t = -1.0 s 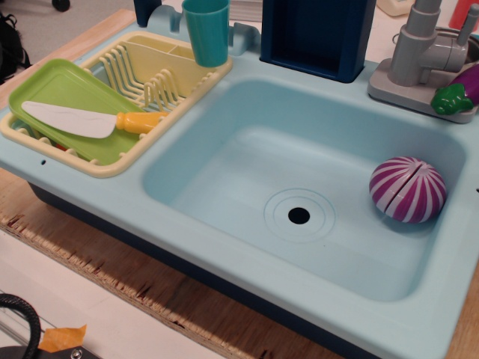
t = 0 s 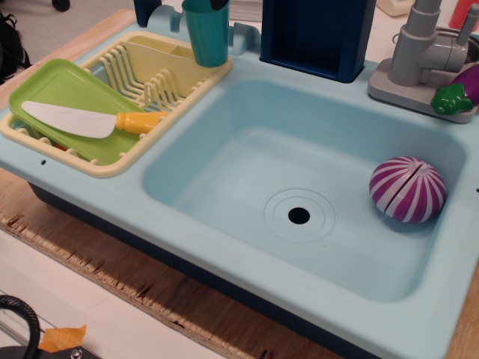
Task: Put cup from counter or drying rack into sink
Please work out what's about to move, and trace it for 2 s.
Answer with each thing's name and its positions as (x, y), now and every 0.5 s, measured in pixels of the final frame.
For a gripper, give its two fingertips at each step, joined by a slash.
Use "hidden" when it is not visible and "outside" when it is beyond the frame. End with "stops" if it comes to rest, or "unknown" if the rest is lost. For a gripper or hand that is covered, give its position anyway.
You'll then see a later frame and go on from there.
teal plastic cup: (207, 31) (202, 31) (192, 29) (218, 49) (260, 82)
black robot gripper: (167, 0)/(217, 10) (170, 12)/(218, 21) (170, 29)/(213, 36) (195, 51)/(242, 55) (235, 88)/(288, 88)

